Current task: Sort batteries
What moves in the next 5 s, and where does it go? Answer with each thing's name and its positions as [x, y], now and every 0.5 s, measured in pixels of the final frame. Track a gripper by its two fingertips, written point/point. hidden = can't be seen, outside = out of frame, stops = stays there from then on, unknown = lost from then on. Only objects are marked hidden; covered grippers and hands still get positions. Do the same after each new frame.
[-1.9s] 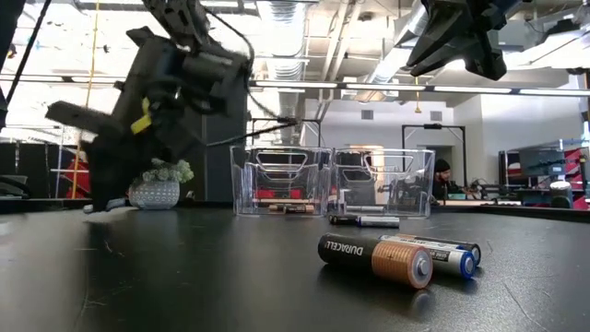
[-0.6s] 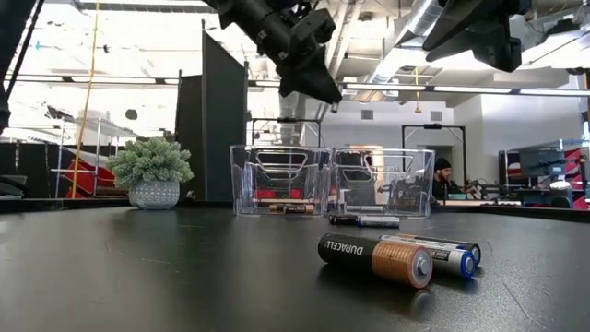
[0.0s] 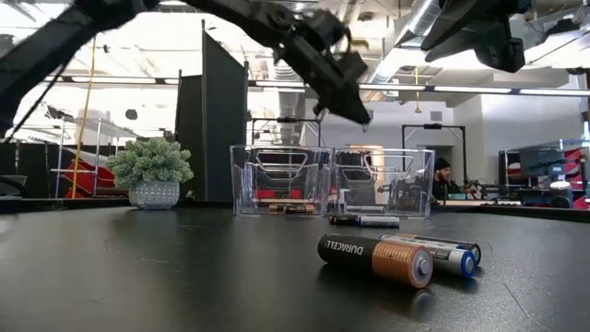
silver and blue battery: [365, 126] [367, 187] [367, 186] [372, 199] [380, 210] [397, 211] [414, 212] stops
left gripper: [365, 125]/[370, 121] [365, 185]/[372, 183] [365, 185]/[372, 183] [361, 187]/[372, 183] [356, 178]/[369, 173] [345, 125]/[354, 120] [334, 72]/[340, 68] [320, 73]/[325, 65] [265, 86]/[270, 75] [188, 98]/[192, 89] [177, 107]/[180, 98]
right gripper: [426, 61]/[421, 49] [427, 62]/[423, 51] [430, 65]/[424, 53] [430, 65]/[424, 53] [430, 66]/[424, 53] [430, 66]/[425, 53] [430, 67]/[425, 54] [426, 69]/[423, 57] [423, 106]/[419, 97] [411, 174]/[406, 168] [390, 197]/[384, 191]

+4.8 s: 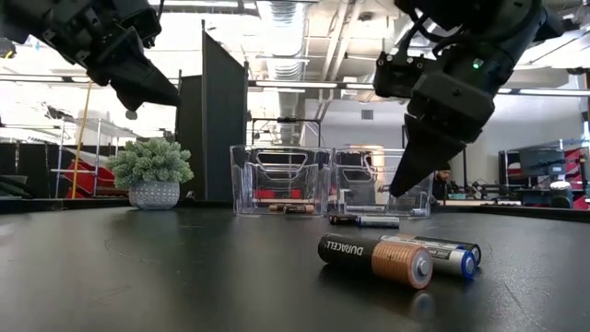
silver and blue battery: [378, 221] [378, 221] [378, 221] [376, 222] [375, 222] [380, 221] [385, 189] [373, 136] [350, 83] [353, 109] [362, 156]
right gripper: [395, 197]/[389, 190] [383, 197]/[377, 191] [379, 201]/[373, 196] [382, 222]/[377, 216] [378, 231]/[375, 225] [380, 228]/[377, 223] [385, 194]/[381, 190] [373, 140]/[369, 136] [350, 86]/[347, 82] [353, 112]/[349, 108] [362, 158]/[359, 155]

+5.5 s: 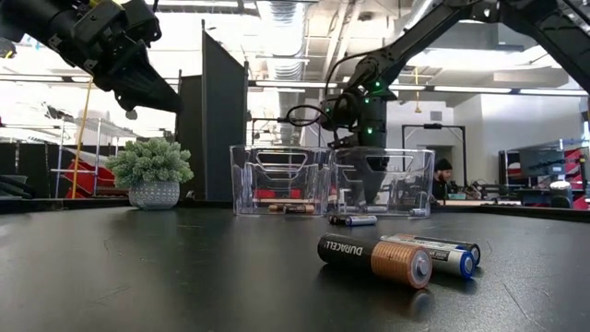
silver and blue battery: [361, 220] [361, 220] [361, 220] [361, 220] [361, 220] [362, 220] [362, 220] [363, 220] [365, 220] [370, 205] [389, 131]
right gripper: [371, 205]/[368, 202] [380, 148]/[376, 145] [389, 92]/[384, 87] [376, 88]/[371, 84] [362, 157]/[358, 154] [360, 202]/[355, 200] [360, 213]/[354, 210] [360, 224]/[354, 221] [363, 227]/[359, 224] [368, 212]/[365, 208] [388, 136]/[384, 132]

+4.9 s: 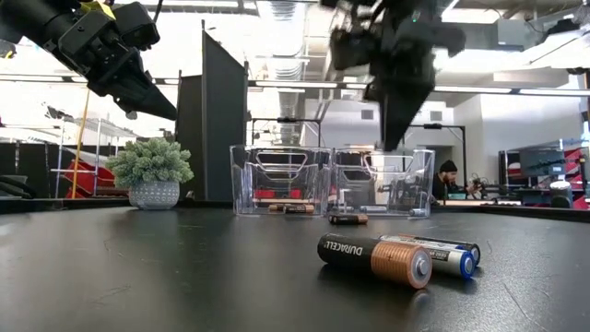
silver and blue battery: [391, 146] [383, 72] [367, 127] [367, 176] [374, 205] stops
left gripper: [175, 121]/[178, 113] [175, 121]/[178, 113] [174, 119]/[177, 113] [173, 119]/[177, 113] [173, 119]/[177, 113] [173, 120]/[176, 113] [172, 121]/[175, 113] [171, 120]/[175, 113] [171, 120]/[174, 113] [159, 126]/[151, 94] [158, 125]/[153, 94]
right gripper: [390, 151]/[386, 148] [381, 76]/[377, 72] [366, 129]/[363, 126] [367, 178]/[365, 175] [374, 194]/[372, 191] [377, 164]/[374, 160] [380, 134]/[376, 130] [373, 136]/[369, 132] [367, 138]/[361, 135] [362, 202]/[353, 200] [355, 210]/[344, 207]

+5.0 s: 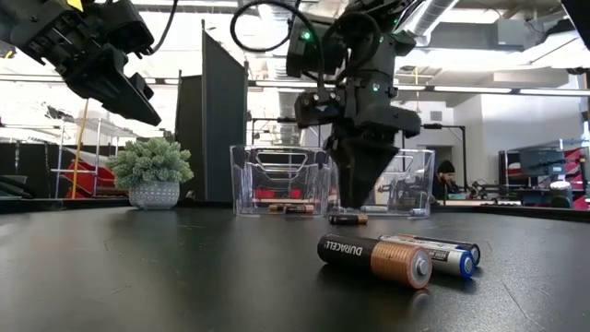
black and copper battery: [348, 219] [357, 220] [358, 220] [360, 220] [360, 220] [360, 220] [369, 222] [363, 201] [358, 181] [337, 166] [306, 155]
right gripper: [355, 210]/[344, 207] [348, 221]/[340, 217] [352, 223]/[345, 218] [357, 218]/[350, 215] [356, 206]/[349, 203] [368, 217]/[361, 214] [374, 229]/[369, 224] [367, 207]/[362, 202] [359, 185]/[355, 180] [337, 169]/[334, 165] [307, 158]/[303, 154]

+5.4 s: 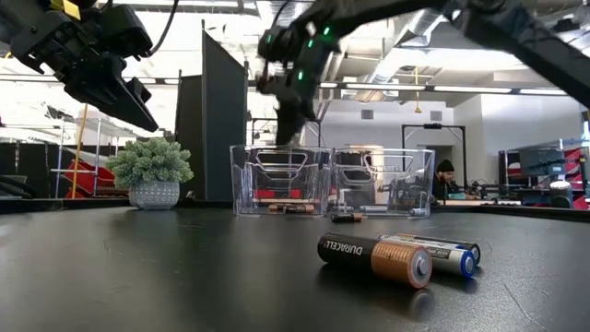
black and copper battery: [281, 147] [287, 196] [283, 206] [271, 207] [264, 206] [259, 206] stops
right gripper: [282, 148]/[278, 145] [288, 198]/[285, 195] [289, 201]/[284, 198] [288, 196]/[282, 194] [310, 153]/[305, 150] [338, 100]/[333, 96] [346, 117]/[339, 113] [348, 151]/[341, 147] [351, 185]/[342, 182] [354, 203]/[343, 198] [358, 216]/[344, 209]

